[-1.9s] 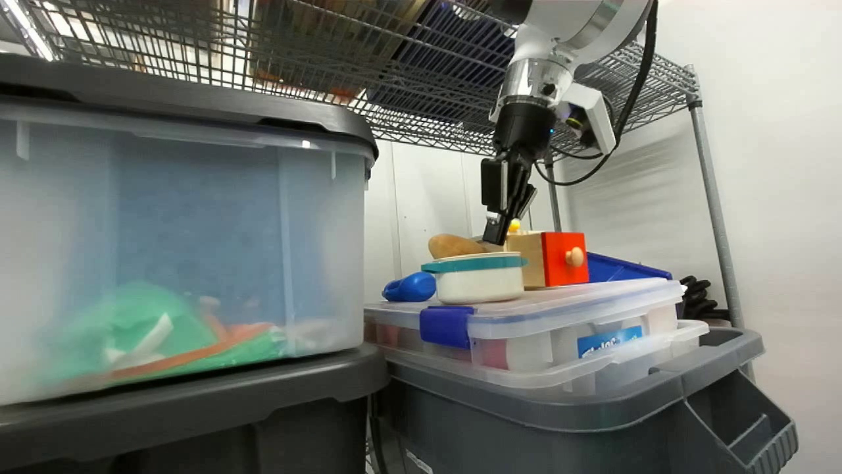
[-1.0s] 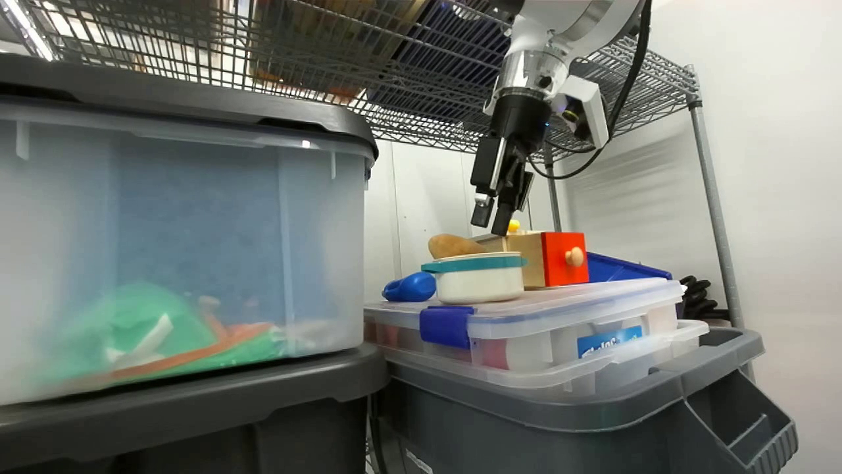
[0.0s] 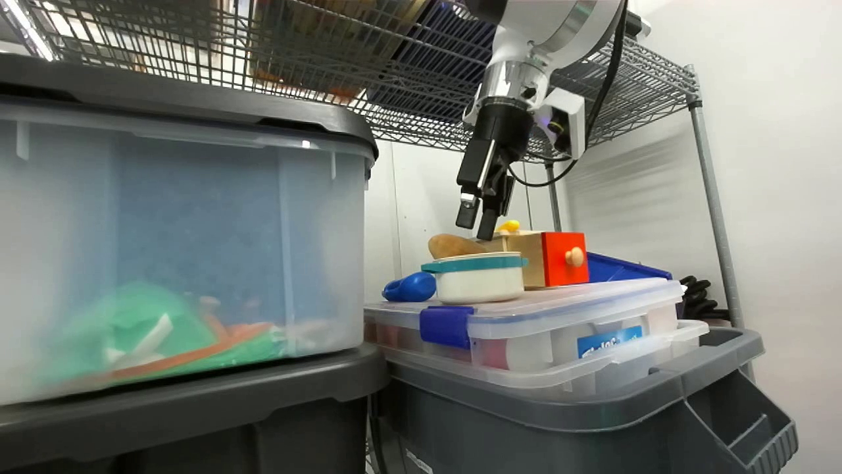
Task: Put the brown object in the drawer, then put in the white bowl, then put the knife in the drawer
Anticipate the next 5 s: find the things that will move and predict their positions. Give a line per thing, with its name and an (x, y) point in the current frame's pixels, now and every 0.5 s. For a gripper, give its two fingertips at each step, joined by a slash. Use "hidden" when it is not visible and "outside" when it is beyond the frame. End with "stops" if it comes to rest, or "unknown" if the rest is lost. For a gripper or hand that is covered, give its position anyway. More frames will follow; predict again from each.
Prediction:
brown plush bread loaf: (468, 257) (468, 257) (468, 257) (468, 257) (470, 252) (480, 235) (494, 207) (505, 170) (516, 171) (525, 176) (527, 188)
gripper: (483, 238)/(465, 227) (479, 247)/(461, 238) (474, 252)/(457, 244) (463, 250)/(456, 248) (464, 248)/(463, 247) (471, 219)/(470, 219) (483, 186)/(482, 184) (495, 153)/(494, 152) (510, 156)/(509, 154) (517, 158)/(517, 157) (521, 175)/(520, 174)

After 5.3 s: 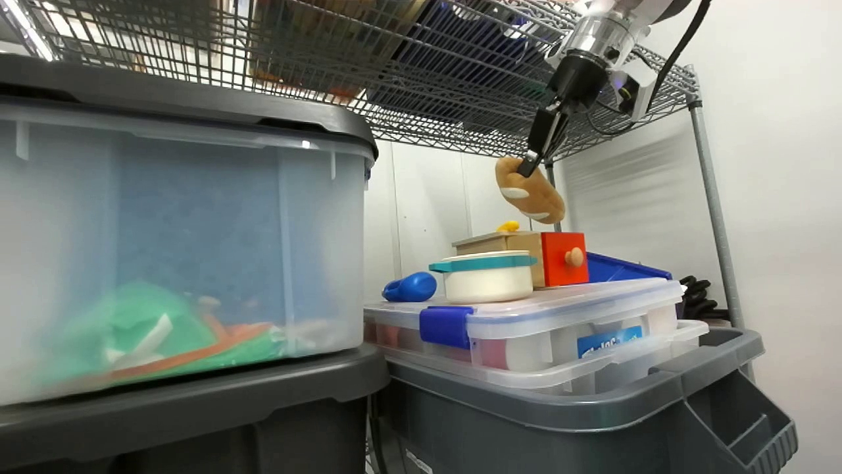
brown plush bread loaf: (530, 191) (527, 197) (533, 202) (540, 207) (542, 212) (534, 216) (528, 220) stops
gripper: (524, 177)/(523, 176) (520, 184)/(519, 183) (527, 180)/(527, 180) (536, 194)/(536, 194) (541, 198)/(540, 198) (525, 209)/(525, 208) (522, 212)/(521, 210) (528, 207)/(526, 201) (543, 198)/(542, 188) (555, 193)/(556, 181) (551, 207)/(552, 195)

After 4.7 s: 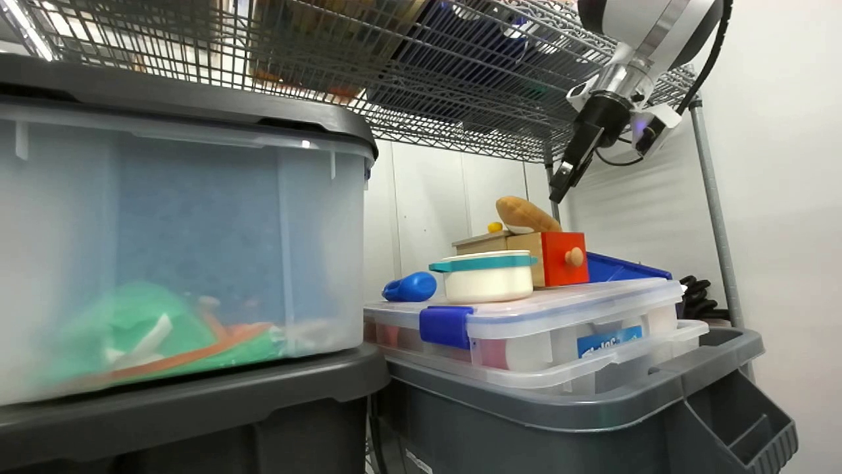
gripper: (554, 201)/(555, 189) (550, 207)/(551, 195) (548, 203)/(548, 192) (549, 209)/(546, 202) (545, 216)/(541, 210) (540, 218)/(536, 212) (536, 222)/(534, 219) (535, 223)/(535, 223) (537, 222)/(537, 221) (535, 213)/(535, 213) (526, 205)/(526, 204)

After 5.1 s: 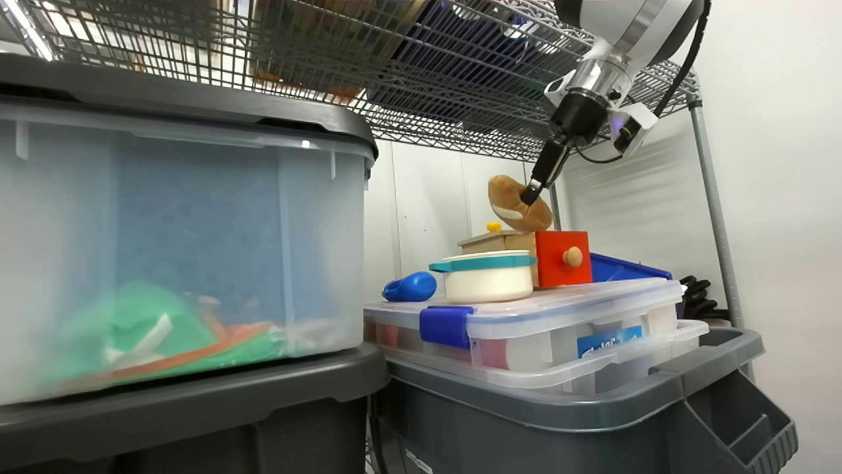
brown plush bread loaf: (520, 204) (505, 199) (501, 204) (501, 215) (501, 228) (501, 240) stops
gripper: (525, 204)/(525, 204) (509, 197)/(509, 196) (506, 206)/(506, 206) (507, 208)/(507, 207) (514, 210)/(511, 202) (519, 209)/(514, 196) (525, 211)/(520, 199) (527, 215)/(519, 207) (523, 217)/(511, 209) (517, 220)/(503, 213) (506, 229)/(490, 224)

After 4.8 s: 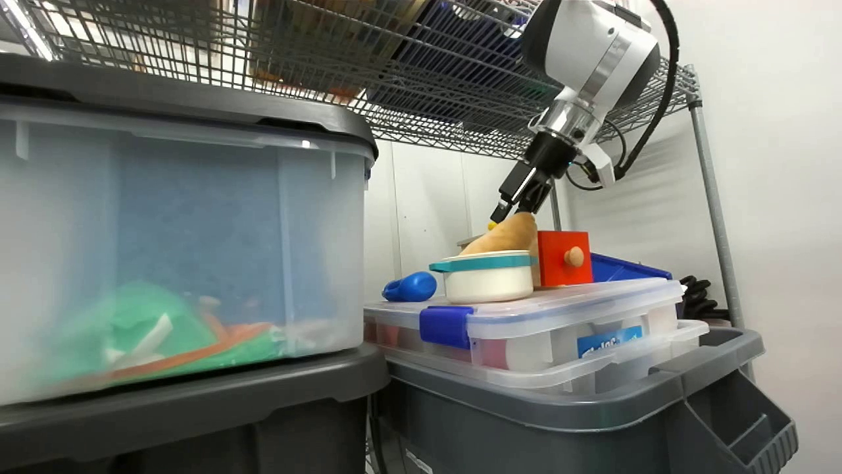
toy knife with yellow handle: (493, 228) (493, 228) (493, 228) (490, 229) (488, 230) (488, 230) (490, 230) (505, 227) (522, 226) (535, 227) (546, 225)
gripper: (510, 228)/(495, 222) (501, 228)/(484, 222) (500, 226)/(484, 221) (503, 229)/(487, 225) (499, 230)/(492, 228) (498, 230)/(492, 228) (500, 230)/(494, 228) (513, 229)/(507, 227) (531, 226)/(525, 224) (552, 228)/(546, 226) (567, 226)/(561, 223)

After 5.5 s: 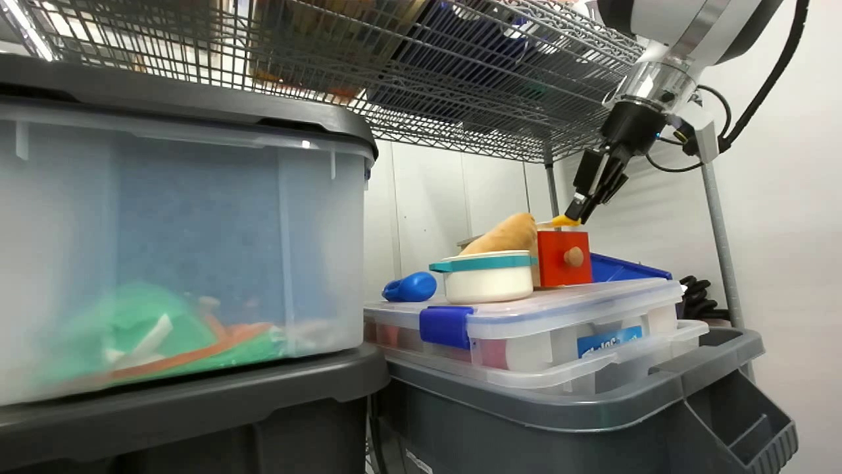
toy knife with yellow handle: (554, 222) (558, 216) (560, 215) (563, 213) (566, 212) (560, 204) (554, 197) (554, 196) (560, 201) (563, 207) (563, 217)
gripper: (577, 222)/(570, 219) (581, 213)/(574, 209) (583, 200)/(576, 195) (596, 201)/(589, 195) (589, 206)/(580, 200) (574, 207)/(565, 201) (573, 185)/(563, 176) (576, 186)/(566, 177) (580, 190)/(569, 180) (585, 195)/(573, 185) (581, 211)/(569, 202)

